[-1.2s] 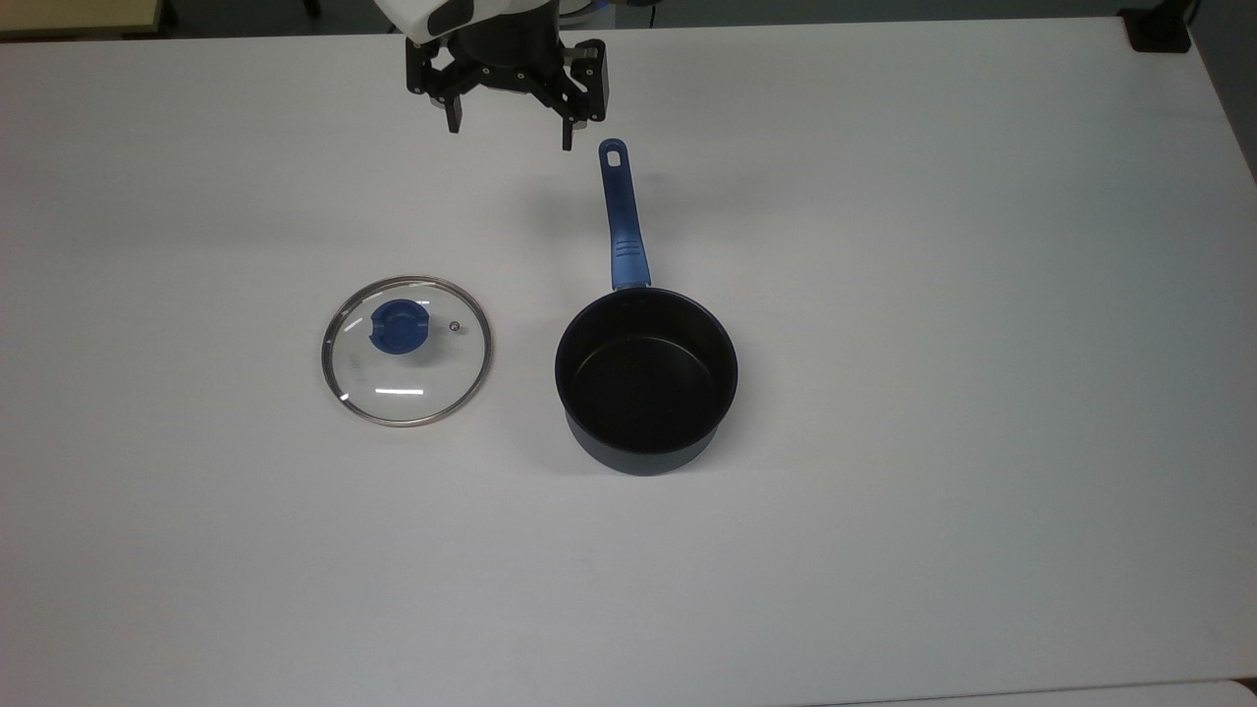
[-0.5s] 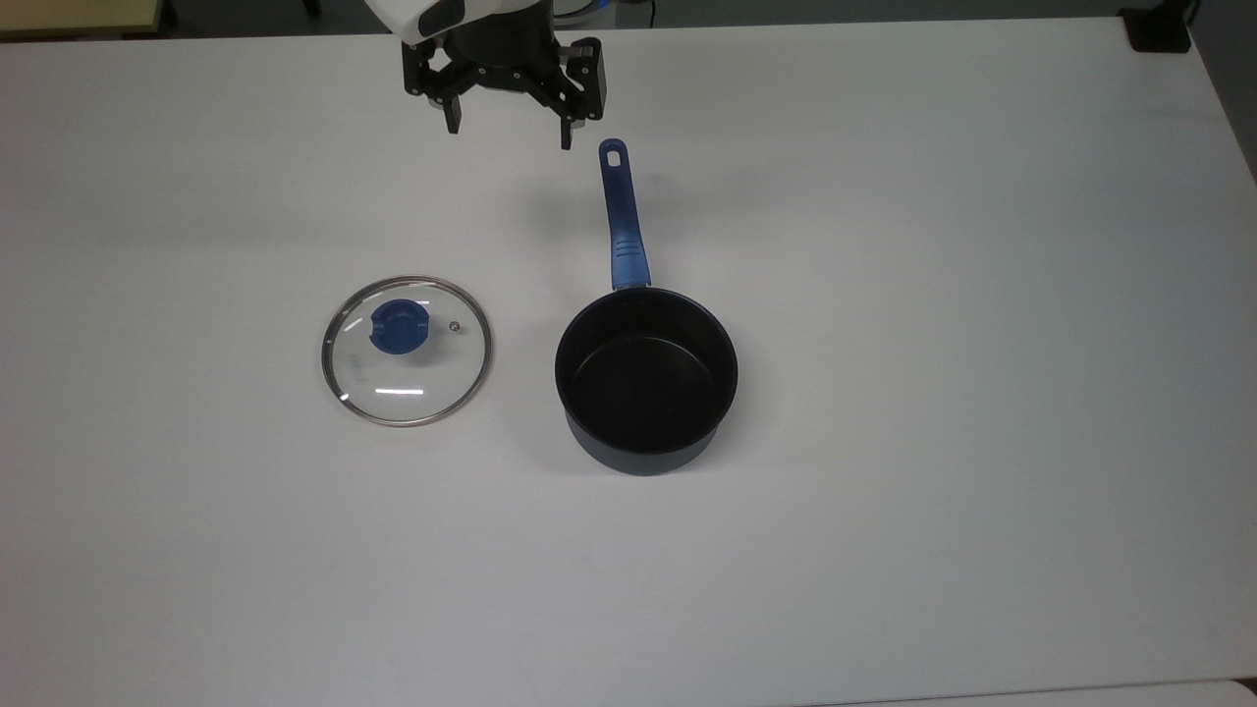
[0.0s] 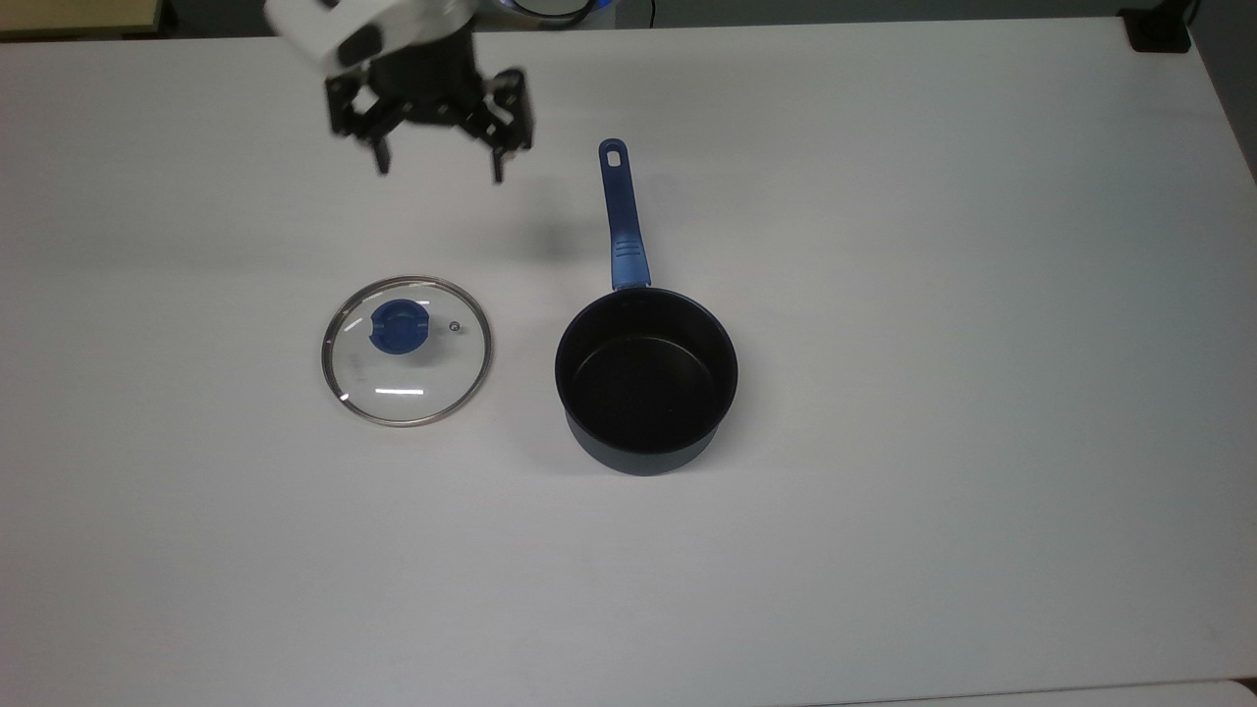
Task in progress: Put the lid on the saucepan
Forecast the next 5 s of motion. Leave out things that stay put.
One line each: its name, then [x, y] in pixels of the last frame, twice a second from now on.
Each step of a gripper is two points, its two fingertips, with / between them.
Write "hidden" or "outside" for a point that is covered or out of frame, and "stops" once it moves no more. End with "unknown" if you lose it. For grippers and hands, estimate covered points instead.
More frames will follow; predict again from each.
glass lid with blue knob: [407, 348] [407, 348] [407, 348] [407, 348] [405, 348] [396, 314] [550, 314] [642, 344] [664, 365] stops
gripper: [389, 169]/[493, 177] [339, 261]/[435, 267] [345, 313]/[434, 310] [358, 325]/[439, 319] [371, 341]/[427, 337] [354, 299]/[416, 296] [507, 300]/[570, 296] [628, 335]/[692, 330] [634, 350]/[698, 346] [566, 342]/[670, 343] [469, 163]/[577, 174]

